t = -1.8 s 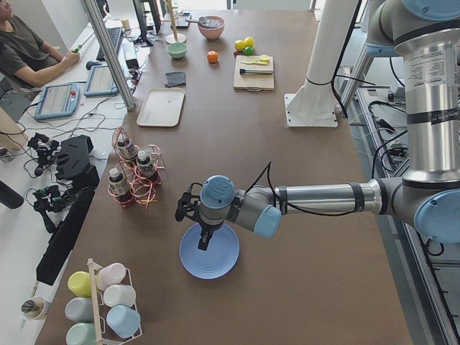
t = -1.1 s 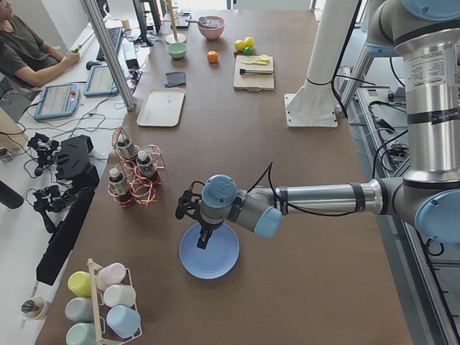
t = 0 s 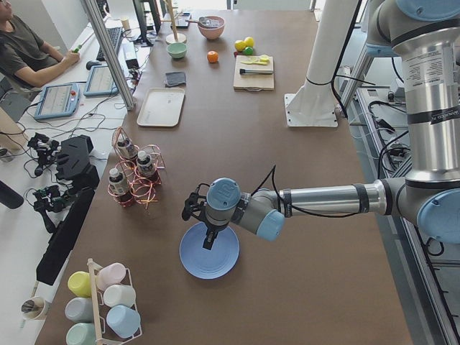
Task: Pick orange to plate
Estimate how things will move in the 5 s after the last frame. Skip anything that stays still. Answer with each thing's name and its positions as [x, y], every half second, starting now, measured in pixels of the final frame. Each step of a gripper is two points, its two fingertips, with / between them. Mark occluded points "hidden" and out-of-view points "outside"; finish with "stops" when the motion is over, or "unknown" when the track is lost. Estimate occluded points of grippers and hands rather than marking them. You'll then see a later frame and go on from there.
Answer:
blue plate: [209, 250] [209, 250] [209, 250] [209, 250] [209, 250] [209, 250] [209, 250] [209, 248] [210, 242] [211, 235] [211, 202]
robot's left gripper: [209, 243]/[218, 220] [209, 244]/[218, 221] [209, 244]/[218, 222] [210, 244]/[218, 221] [209, 244]/[218, 221] [210, 247]/[218, 225] [198, 268]/[207, 245] [194, 283]/[204, 261] [199, 285]/[209, 264] [202, 277]/[205, 269] [196, 224]/[196, 223]

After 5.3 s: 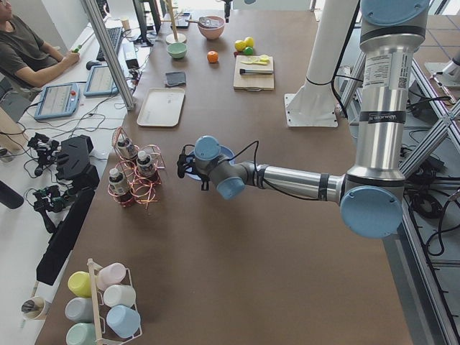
blue plate: [210, 162] [218, 143] [226, 123] [234, 103] stops
orange fruit: [213, 57] [213, 57] [213, 57] [213, 57] [215, 62] [217, 67] [224, 77] [237, 96] [241, 102] stops
robot's left gripper: [205, 183]/[205, 182] [217, 143]/[217, 142] [232, 123]/[232, 123] [237, 118]/[237, 117] [238, 118]/[237, 113] [231, 123]/[230, 111] [217, 151]/[219, 138] [212, 164]/[214, 151] [212, 165]/[214, 152] [212, 163]/[214, 150] [208, 160]/[210, 145]
robot's right gripper: [226, 22]/[225, 18] [217, 41]/[216, 36] [211, 52]/[210, 46] [209, 59]/[208, 52] [210, 61]/[209, 55] [210, 62]/[210, 58] [220, 82]/[222, 77] [235, 103]/[237, 97] [237, 107]/[240, 101] [234, 106]/[238, 98] [222, 76]/[227, 70]

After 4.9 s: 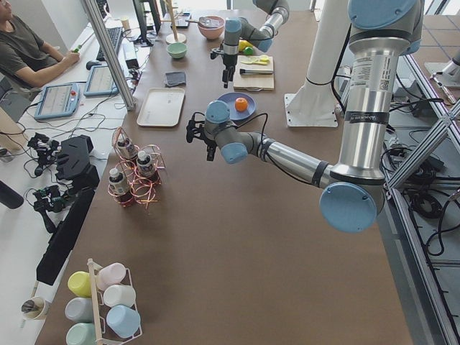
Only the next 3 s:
robot's left gripper: [209, 159]/[212, 145] [200, 180]/[205, 165] [201, 216]/[207, 199] [207, 229]/[212, 210] [206, 234]/[212, 211] [206, 245]/[212, 222] [211, 252]/[216, 228]
robot's right gripper: [224, 85]/[229, 79] [222, 42]/[223, 36] [229, 16]/[227, 11] [233, 8]/[231, 3] stops

